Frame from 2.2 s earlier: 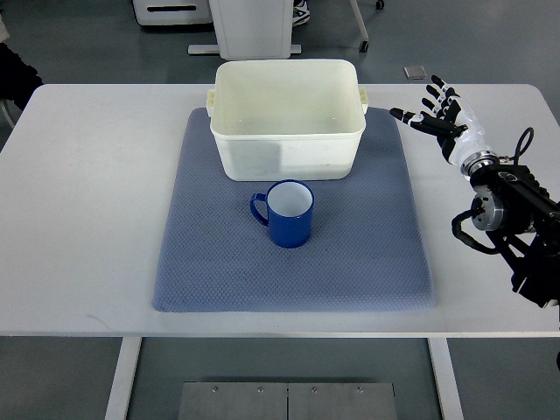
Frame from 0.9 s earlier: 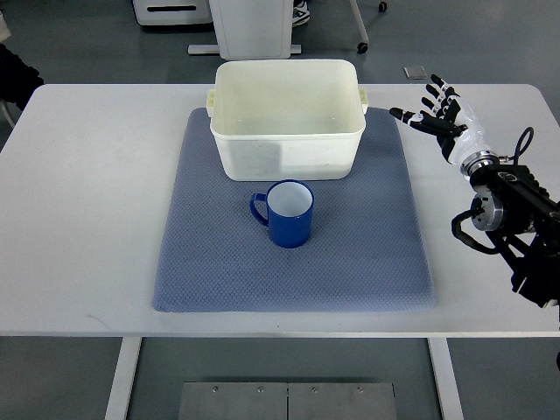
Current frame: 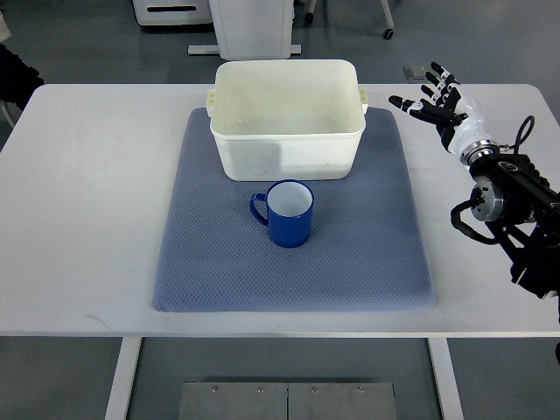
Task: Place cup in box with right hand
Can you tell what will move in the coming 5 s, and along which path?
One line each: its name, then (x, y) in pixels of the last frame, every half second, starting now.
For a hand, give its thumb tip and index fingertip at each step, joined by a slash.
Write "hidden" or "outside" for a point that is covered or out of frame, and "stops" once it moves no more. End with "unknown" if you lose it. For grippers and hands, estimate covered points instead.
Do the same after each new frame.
black and white robot hand: (390, 99)/(432, 63) (360, 72)/(396, 25) (311, 91)/(324, 19) (279, 150)/(271, 64) (274, 180)/(261, 95) (278, 192)/(267, 111) (282, 204)/(272, 126) (283, 217)/(275, 141) (279, 230)/(274, 158) (274, 237)/(268, 177) (268, 230)/(263, 187)

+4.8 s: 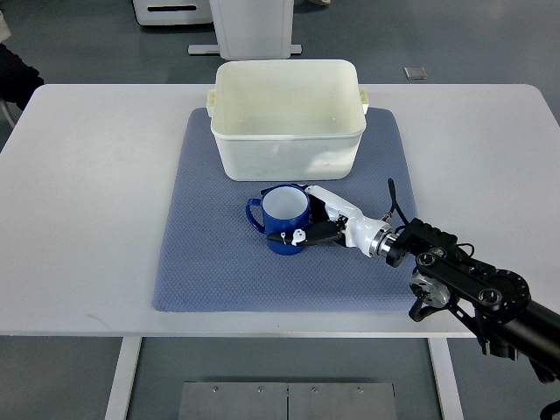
blue mug: (283, 220) (281, 207) (297, 177) (308, 109) (293, 78) (292, 74) (302, 79) (304, 91) (293, 111) (278, 134) (286, 137)
black and white robot hand: (269, 236)/(262, 192) (266, 223)/(264, 180) (283, 197)/(273, 151) (291, 131)/(280, 82) (272, 95)/(273, 52) (268, 85)/(273, 54) (277, 86)/(285, 56) (279, 99)/(287, 68) (277, 107)/(294, 63) (275, 112)/(303, 53) (280, 105)/(313, 38)

